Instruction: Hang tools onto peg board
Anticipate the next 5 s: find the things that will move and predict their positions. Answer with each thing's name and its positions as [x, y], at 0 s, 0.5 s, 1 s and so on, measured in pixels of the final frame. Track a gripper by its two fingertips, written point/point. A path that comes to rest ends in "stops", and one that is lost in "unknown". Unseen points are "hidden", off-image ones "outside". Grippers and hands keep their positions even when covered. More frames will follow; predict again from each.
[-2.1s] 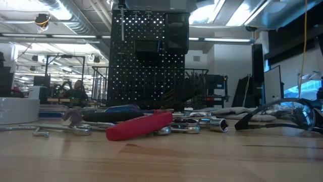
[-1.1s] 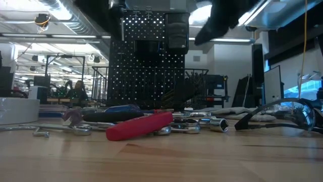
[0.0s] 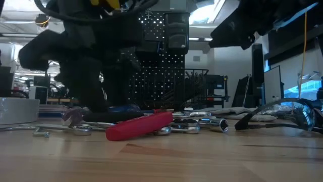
short blue-handled screwdriver: [117, 109] [123, 109] [132, 89] [144, 12] hidden hidden hidden hidden [138, 0] stops
red-handled tool: [140, 126] [160, 121] [167, 122] [150, 125] [147, 125] stops
screwdriver with translucent red handle: [73, 118] [65, 117] [53, 116] stops
black-handled tool: [126, 117] [132, 115] [138, 115] [129, 117] stops
robot's left gripper: [124, 114]/[106, 118] [123, 123]/[115, 125] [137, 95]/[130, 95] [155, 5]/[153, 1] outside outside outside outside outside outside outside
robot's right gripper: [210, 29]/[208, 38] [208, 31]/[208, 39] [209, 32]/[208, 40] [209, 34]/[208, 41] [209, 34]/[208, 41] [209, 34]/[208, 41] [210, 35]/[209, 42] stops

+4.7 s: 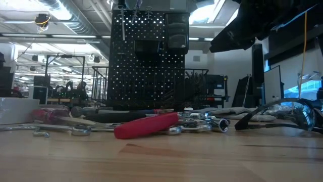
robot's left gripper: outside outside outside outside [116, 12]/[112, 3] [109, 37]/[106, 30] [109, 39]/[104, 36] [112, 42]/[111, 43] [114, 45]/[113, 47] [113, 47]/[112, 48] [107, 54]/[107, 54]
robot's right gripper: [211, 37]/[210, 44] [211, 37]/[210, 44] [211, 37]/[210, 43] [200, 10]/[200, 21] outside outside outside outside outside outside outside

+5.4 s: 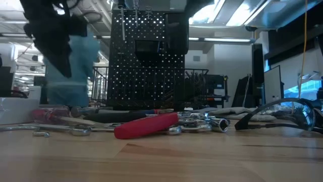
long blue-handled screwdriver: [53, 112] [53, 112] [53, 112] [65, 85] [76, 57] [87, 29] [97, 21] [106, 12] [115, 6] [121, 2] hidden
robot's left gripper: [71, 77]/[68, 76] [60, 99]/[55, 100] [55, 118]/[49, 121] [54, 115]/[50, 117] [75, 72]/[72, 70] [110, 14]/[108, 8] outside outside outside outside [99, 21]/[96, 14]
robot's right gripper: [180, 18]/[180, 19] [174, 56]/[174, 56] [167, 51]/[167, 51] [166, 49]/[166, 50] [164, 48]/[164, 48] [142, 20]/[143, 23] outside outside outside outside outside

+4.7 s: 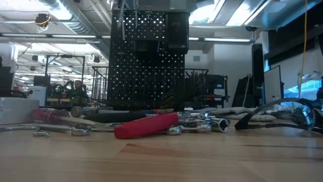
long blue-handled screwdriver: [123, 1] hidden hidden hidden hidden [150, 0] [149, 2] [149, 4] stops
robot's left gripper: outside [100, 33]/[98, 28] [102, 32]/[100, 27] [102, 32]/[100, 27] [101, 33]/[99, 28] [101, 34]/[99, 29] [101, 34]/[99, 29] stops

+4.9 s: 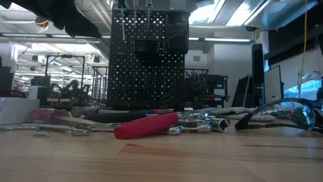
robot's left gripper: [100, 36]/[98, 31] [100, 36]/[98, 31] [100, 36]/[98, 31] [100, 36]/[98, 31] [100, 36]/[98, 31] [100, 36]/[98, 31] [100, 36]/[98, 31] [99, 38]/[97, 33] [96, 44]/[93, 40] [87, 70]/[82, 66] [92, 69]/[87, 64]
robot's right gripper: outside outside outside outside outside outside outside outside [151, 35]/[151, 39] [148, 78]/[151, 78] [134, 93]/[143, 93]

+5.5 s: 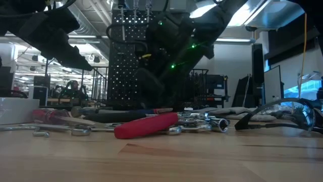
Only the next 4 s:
hammer with grey and black handle: [126, 112] [130, 112] [132, 112] [133, 108] [133, 90] [136, 70] [137, 60] [135, 57] [134, 49]
robot's left gripper: [92, 69]/[87, 64] [92, 69]/[87, 64] [92, 69]/[87, 64] [92, 69]/[87, 64] [92, 68]/[88, 63] [92, 68]/[88, 63] [93, 66]/[88, 61] [93, 66]/[89, 61] [96, 55]/[92, 49]
robot's right gripper: [136, 109]/[144, 109] [142, 113]/[147, 113] [143, 114]/[148, 114] [143, 105]/[147, 105] [140, 76]/[144, 77] [143, 54]/[146, 57] [145, 46]/[148, 49] [143, 40]/[145, 43] [145, 37]/[147, 40]

